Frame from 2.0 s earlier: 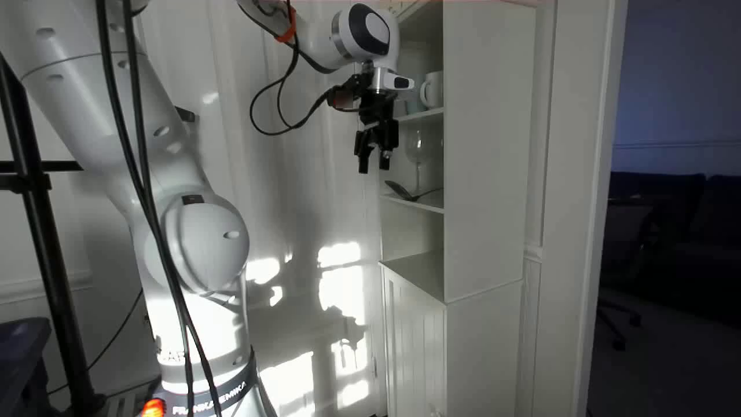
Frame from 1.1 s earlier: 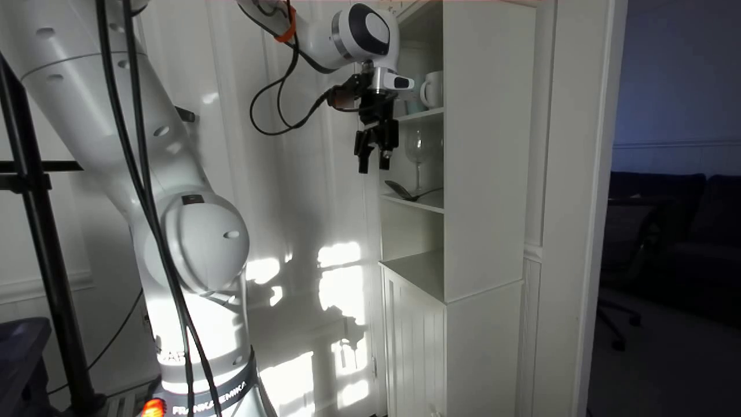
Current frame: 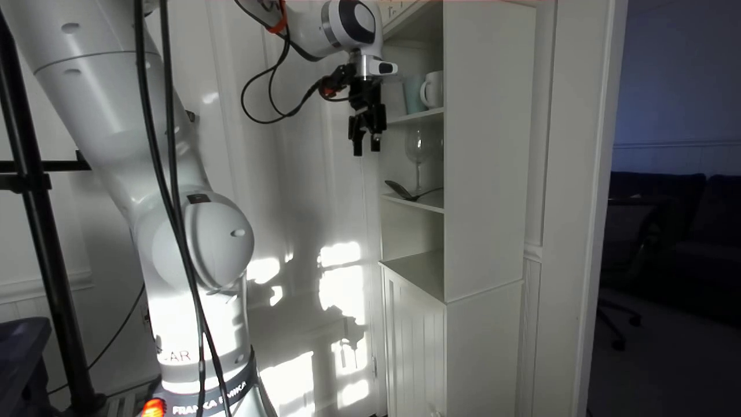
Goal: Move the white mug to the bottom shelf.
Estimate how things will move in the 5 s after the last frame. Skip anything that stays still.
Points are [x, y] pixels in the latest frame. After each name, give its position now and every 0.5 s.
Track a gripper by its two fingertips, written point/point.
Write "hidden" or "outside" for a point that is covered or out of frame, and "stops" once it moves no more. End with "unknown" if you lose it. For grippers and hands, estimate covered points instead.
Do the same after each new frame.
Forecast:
gripper: [376, 152]/[361, 157] [373, 118]/[360, 126] [389, 78]/[375, 92] [394, 76]/[380, 90] [416, 67]/[397, 80] [428, 73]/[407, 84] [433, 79]/[418, 85] stops

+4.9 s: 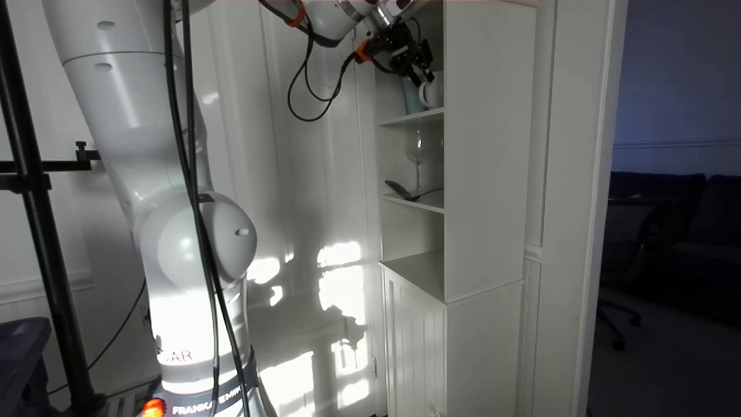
gripper: [433, 80]/[421, 85] [429, 84]/[425, 85] [429, 84]/[425, 85] [424, 83]/[420, 85] [415, 83]/[410, 85] [413, 82]/[409, 84] [421, 82]/[407, 89] [424, 77]/[405, 86] [426, 82]/[409, 89] [422, 88]/[415, 91] [421, 88]/[416, 90]

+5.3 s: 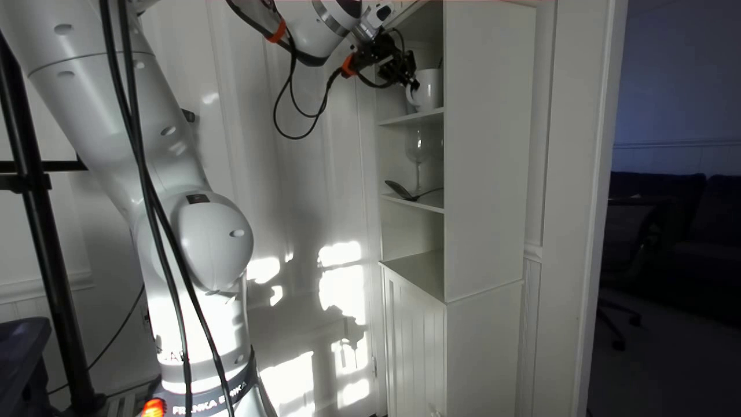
white mug: [426, 89] [424, 86] [414, 82] [395, 81] [370, 91] [358, 119] [360, 151] [364, 163] [364, 163] [361, 173] [358, 191]
gripper: [417, 88]/[413, 89] [416, 83]/[412, 85] [412, 77]/[408, 79] [386, 79]/[382, 81] [358, 80]/[354, 82] [342, 115]/[338, 116] [350, 152]/[346, 152] [353, 157]/[348, 157] [353, 157]/[348, 157] [351, 167]/[347, 167] [346, 187]/[341, 186]

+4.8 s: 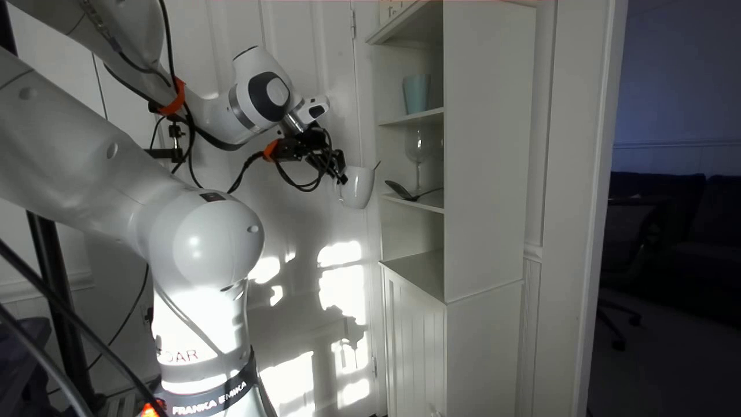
white mug: [357, 186] [362, 201] [367, 220] [365, 237] [384, 237] [393, 245] [399, 248] [405, 250] [408, 253] [416, 254] [424, 257]
gripper: [345, 182]/[341, 182] [352, 193]/[348, 193] [356, 214]/[352, 214] [353, 233]/[349, 232] [376, 233]/[372, 232] [383, 242]/[379, 241] [385, 244]/[380, 243] [395, 248]/[391, 247] [398, 249]/[393, 248] [405, 253]/[400, 252] [415, 259]/[410, 258]

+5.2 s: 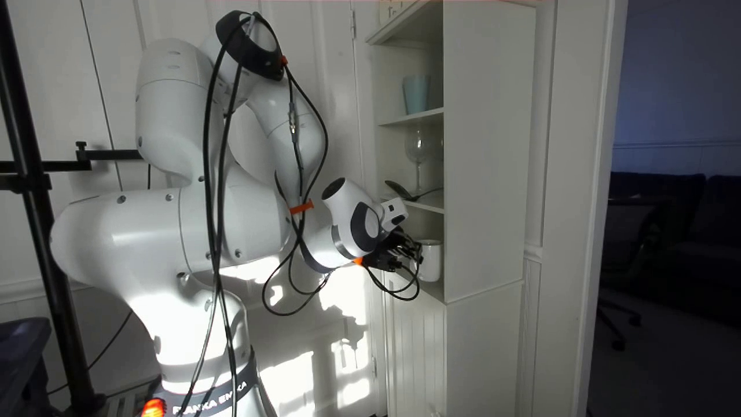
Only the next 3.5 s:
gripper: [418, 261]/[413, 260] [426, 263]/[421, 262] [428, 266]/[423, 265] [433, 265]/[422, 262] [434, 266]/[412, 258] [423, 269]/[402, 259] [407, 276]/[388, 265] [390, 257]/[374, 245]

